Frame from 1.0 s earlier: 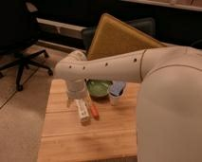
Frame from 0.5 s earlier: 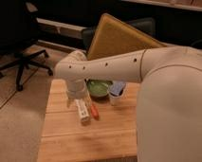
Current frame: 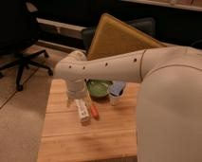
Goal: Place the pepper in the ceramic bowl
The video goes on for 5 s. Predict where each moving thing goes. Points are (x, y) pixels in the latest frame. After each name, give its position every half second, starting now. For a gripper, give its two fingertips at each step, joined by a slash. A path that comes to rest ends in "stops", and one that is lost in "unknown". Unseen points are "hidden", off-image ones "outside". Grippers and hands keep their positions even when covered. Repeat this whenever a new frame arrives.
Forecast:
robot's right gripper: (70, 106)/(90, 104) (70, 106)/(90, 104) (70, 106)/(90, 104) (71, 108)/(90, 102) (75, 106)/(92, 94) (78, 103)/(94, 93) (86, 106)/(102, 100) (88, 109)/(103, 104) (90, 111)/(105, 103) (93, 111)/(107, 103) (91, 113)/(105, 105)

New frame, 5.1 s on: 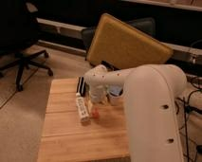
orange-red pepper: (94, 111) (94, 111) (94, 111) (95, 108) (96, 107) (86, 103) (92, 95) (98, 87) (103, 80) (102, 81) (101, 83)
robot's right gripper: (91, 113)/(104, 105) (91, 113)/(104, 106) (91, 115)/(105, 108) (96, 113)/(101, 111) (98, 111)/(99, 110) (88, 108)/(89, 107) (92, 97)/(93, 96) (102, 88)/(102, 87) (103, 85)/(106, 83) (100, 88)/(109, 81) (98, 89)/(112, 79)

